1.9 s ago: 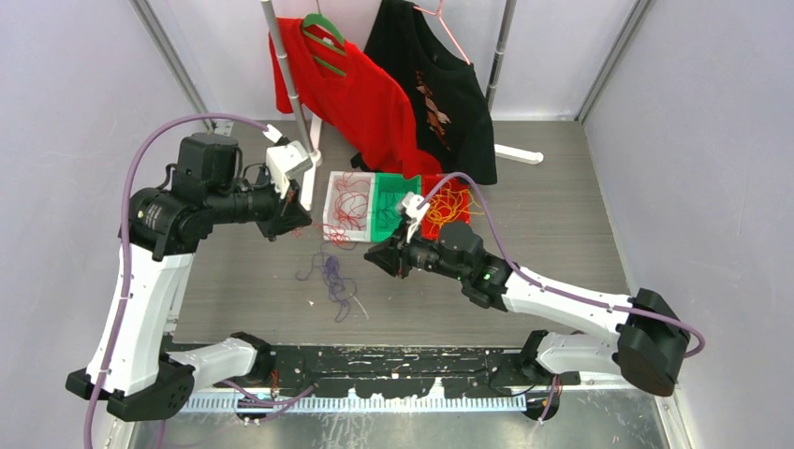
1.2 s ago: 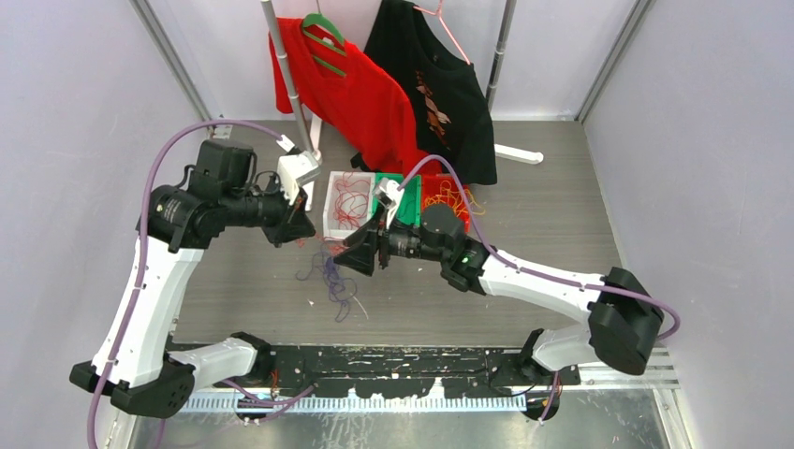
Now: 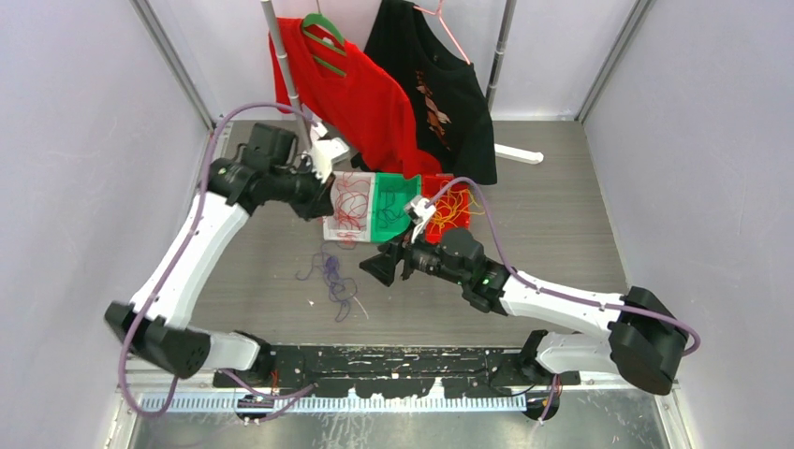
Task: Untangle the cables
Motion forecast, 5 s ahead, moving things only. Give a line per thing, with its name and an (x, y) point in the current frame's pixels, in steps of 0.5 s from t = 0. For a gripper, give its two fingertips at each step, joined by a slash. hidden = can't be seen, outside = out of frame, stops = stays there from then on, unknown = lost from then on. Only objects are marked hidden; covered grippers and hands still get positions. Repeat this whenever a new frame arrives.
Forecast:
purple cable: (329, 270) (329, 270) (329, 270) (329, 270) (329, 270) (329, 271) (329, 269) (327, 256) (319, 256) (318, 252) (340, 238)
purple cable: (339, 291) (339, 291) (339, 291) (339, 291) (339, 291) (339, 291) (339, 291) (338, 291) (331, 289) (333, 291) (377, 268)
robot's left gripper: (332, 210)/(333, 211) (338, 186)/(339, 186) (349, 185)/(350, 186) (339, 188)/(360, 209) (327, 205)/(344, 230) (321, 250)/(330, 260) (326, 259)/(326, 259) (319, 238)/(319, 238) (312, 242)/(313, 242) (310, 240)/(310, 240) (295, 221)/(295, 221)
robot's right gripper: (361, 262)/(378, 246) (392, 252)/(413, 239) (400, 255)/(423, 242) (399, 250)/(423, 237) (391, 245)/(421, 231) (395, 264)/(420, 252) (392, 262)/(410, 252) (371, 267)/(393, 253) (328, 274)/(347, 254) (328, 274)/(331, 270) (368, 258)/(368, 258)

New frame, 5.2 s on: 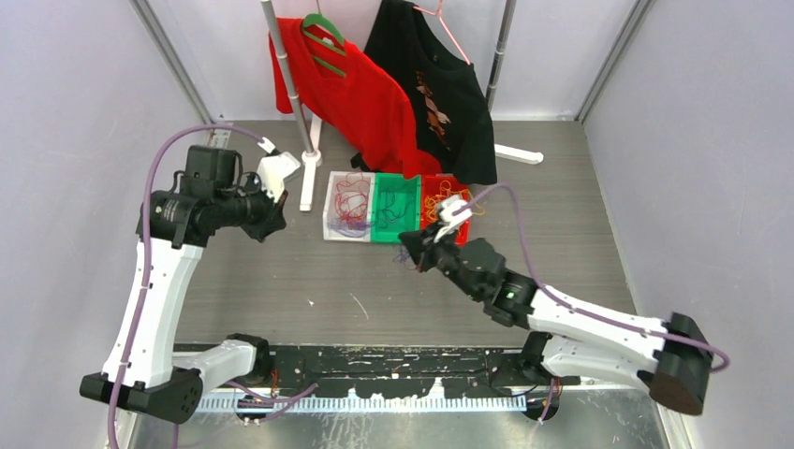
purple cable: (354, 229) (360, 252) (353, 269) (334, 290) (325, 292) (336, 270) (341, 262) (329, 269) (328, 259) (345, 253) (341, 247)
purple cable: (403, 253) (385, 272) (362, 289) (348, 301) (338, 301) (332, 278) (338, 267) (336, 285) (337, 285) (353, 280) (347, 285)
robot's left gripper: (285, 223)/(285, 223) (292, 255)/(305, 271) (315, 237)/(324, 269) (323, 247)/(327, 277) (329, 258)/(329, 259) (332, 244)/(333, 245) (332, 236)/(333, 237) (332, 235)/(332, 236) (334, 224)/(335, 225) (335, 216)/(336, 218) (330, 201)/(331, 202)
robot's right gripper: (401, 233)/(401, 233) (406, 227)/(406, 226) (357, 267)/(358, 267) (332, 280)/(332, 280) (317, 275)/(318, 274) (369, 222)/(379, 209) (350, 237)/(364, 220) (326, 257)/(340, 228) (305, 243)/(314, 223) (324, 242)/(330, 235) (338, 258)/(349, 248)

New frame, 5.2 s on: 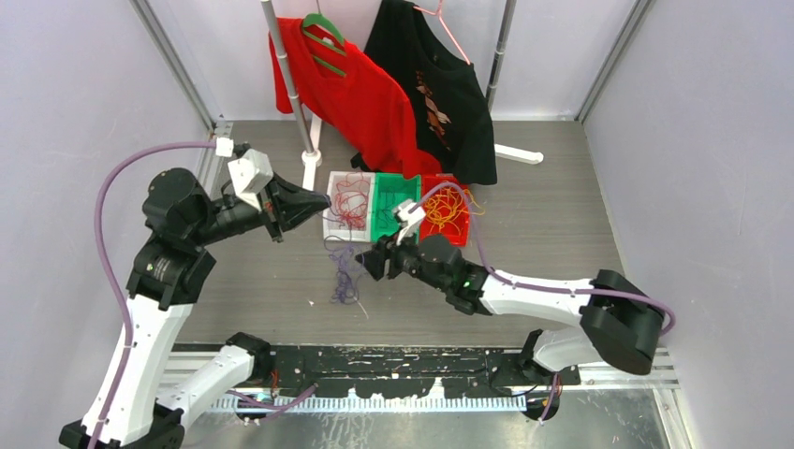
purple cable: (340, 246) (370, 215) (388, 208) stops
robot's left gripper: (332, 196)/(332, 198) (359, 189)/(360, 190) (382, 175)/(383, 175) (393, 196)/(398, 201) (403, 195)/(412, 202) (409, 176)/(417, 182) (393, 209)/(400, 214) (373, 154)/(393, 170) (277, 212)/(301, 220) (262, 216)/(288, 223) (262, 215)/(288, 223)
robot's right gripper: (357, 255)/(372, 245) (442, 218)/(466, 219) (460, 216)/(483, 219) (454, 216)/(477, 218) (448, 215)/(472, 216) (447, 218)/(470, 218) (446, 222)/(469, 221) (409, 235)/(435, 228) (339, 285)/(358, 269) (357, 262)/(358, 261) (335, 271)/(357, 252)

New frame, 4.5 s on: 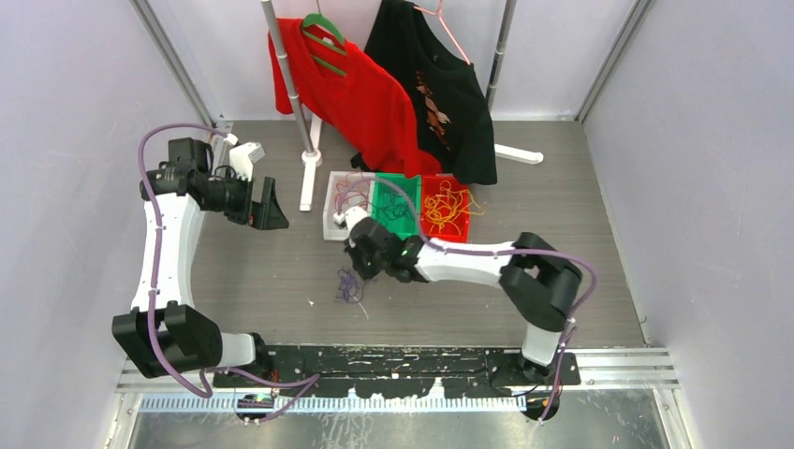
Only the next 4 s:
purple cable: (350, 287) (352, 288) hidden (373, 254) (397, 209) (398, 216) stops
robot's left gripper: (262, 216)/(288, 223) (262, 215)/(288, 223) (262, 215)/(287, 223) (261, 215)/(287, 223) (260, 214)/(286, 223) (261, 212)/(288, 218) (264, 217)/(292, 221) (275, 230)/(303, 234) (274, 223)/(304, 228)
robot's right gripper: (356, 265)/(356, 265) (336, 265)/(359, 247) (343, 286)/(350, 280) (368, 223)/(368, 223) (393, 182)/(393, 182) (380, 196)/(402, 189) (414, 177)/(453, 172) (531, 220)/(566, 236) (532, 218)/(563, 235)

